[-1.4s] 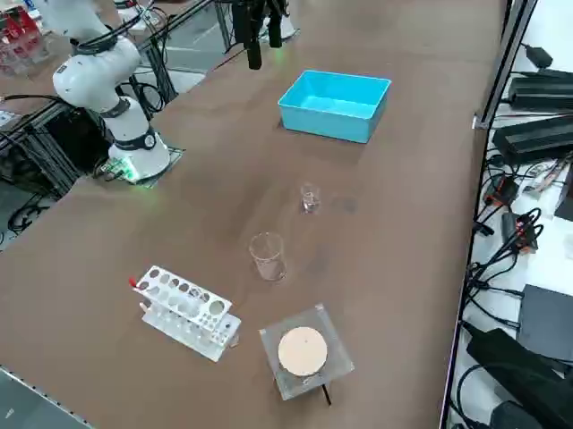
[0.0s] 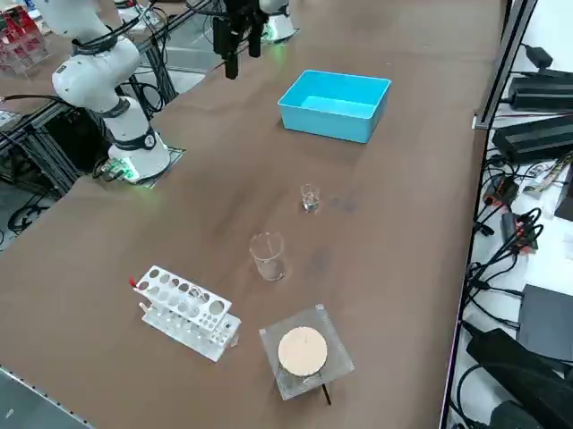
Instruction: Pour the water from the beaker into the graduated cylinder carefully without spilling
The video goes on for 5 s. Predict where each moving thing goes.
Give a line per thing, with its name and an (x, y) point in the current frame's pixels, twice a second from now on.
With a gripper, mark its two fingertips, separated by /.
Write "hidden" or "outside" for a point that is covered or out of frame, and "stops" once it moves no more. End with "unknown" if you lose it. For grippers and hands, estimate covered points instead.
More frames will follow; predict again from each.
gripper: (232, 77)/(254, 57) (226, 77)/(256, 60) (220, 87)/(258, 82) (240, 101)/(275, 112) (263, 125)/(293, 140) (274, 150)/(303, 163) (285, 161)/(315, 169) (290, 176)/(320, 183) (299, 183)/(329, 189) (299, 186)/(329, 193) (296, 192)/(325, 200)

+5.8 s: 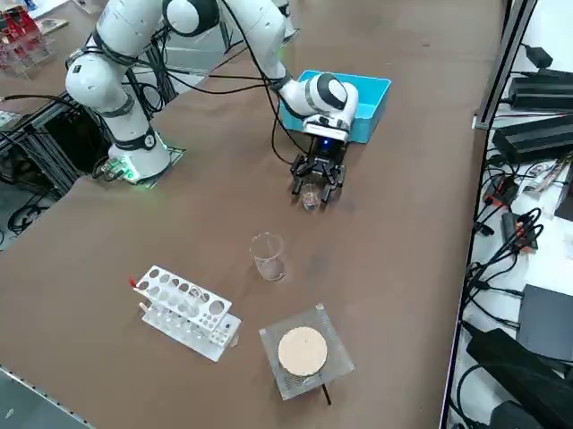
small glass beaker: (311, 198) (311, 198) (309, 197) (304, 196) (294, 194) (279, 193) (270, 197) (263, 204) (261, 215) (261, 211) (262, 210)
gripper: (294, 194)/(323, 202) (294, 196)/(321, 204) (296, 199)/(316, 205) (295, 198)/(314, 204) (283, 192)/(302, 200) (266, 190)/(284, 201) (250, 200)/(269, 212) (248, 207)/(269, 219) (247, 217)/(268, 229) (250, 206)/(271, 216) (249, 215)/(271, 225)

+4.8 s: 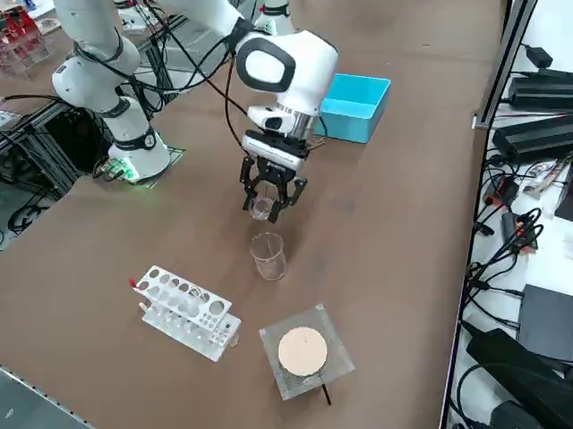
small glass beaker: (261, 208) (263, 212) (263, 214) (263, 216) (263, 219) (262, 220) (260, 222) (260, 223) (261, 223) (257, 222) (255, 217)
gripper: (249, 211)/(271, 221) (250, 215)/(272, 224) (251, 222)/(273, 230) (254, 220)/(277, 227) (250, 224)/(273, 231) (251, 223)/(274, 230) (247, 227)/(270, 233) (248, 227)/(271, 233) (249, 226)/(272, 232) (249, 225)/(273, 230) (240, 223)/(264, 230)

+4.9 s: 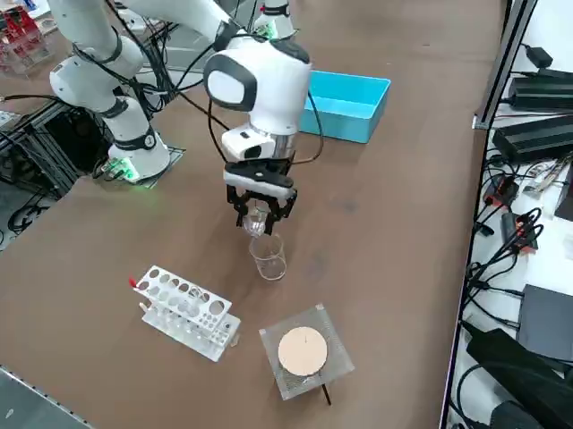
small glass beaker: (255, 222) (256, 205) (267, 189) (281, 182) (295, 179) (299, 184) (298, 192) (298, 200) (300, 206) (301, 210) (302, 212)
gripper: (242, 225)/(266, 232) (239, 208)/(263, 218) (252, 191)/(274, 202) (268, 180)/(287, 191) (283, 180)/(301, 188) (290, 185)/(308, 191) (288, 195)/(306, 201) (287, 202)/(304, 208) (288, 206)/(306, 212) (289, 211)/(307, 217) (286, 206)/(313, 216)

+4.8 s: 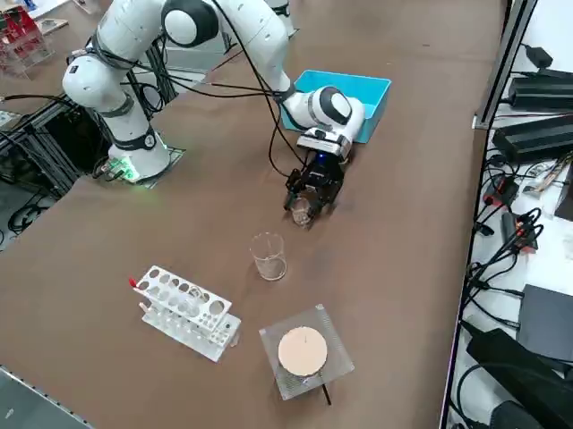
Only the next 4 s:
gripper: (287, 210)/(309, 218) (285, 198)/(312, 210) (288, 160)/(316, 176) (283, 116)/(313, 135) (278, 98)/(310, 113) (269, 73)/(304, 74) (268, 77)/(292, 59) (268, 75)/(284, 55) (262, 79)/(278, 59)

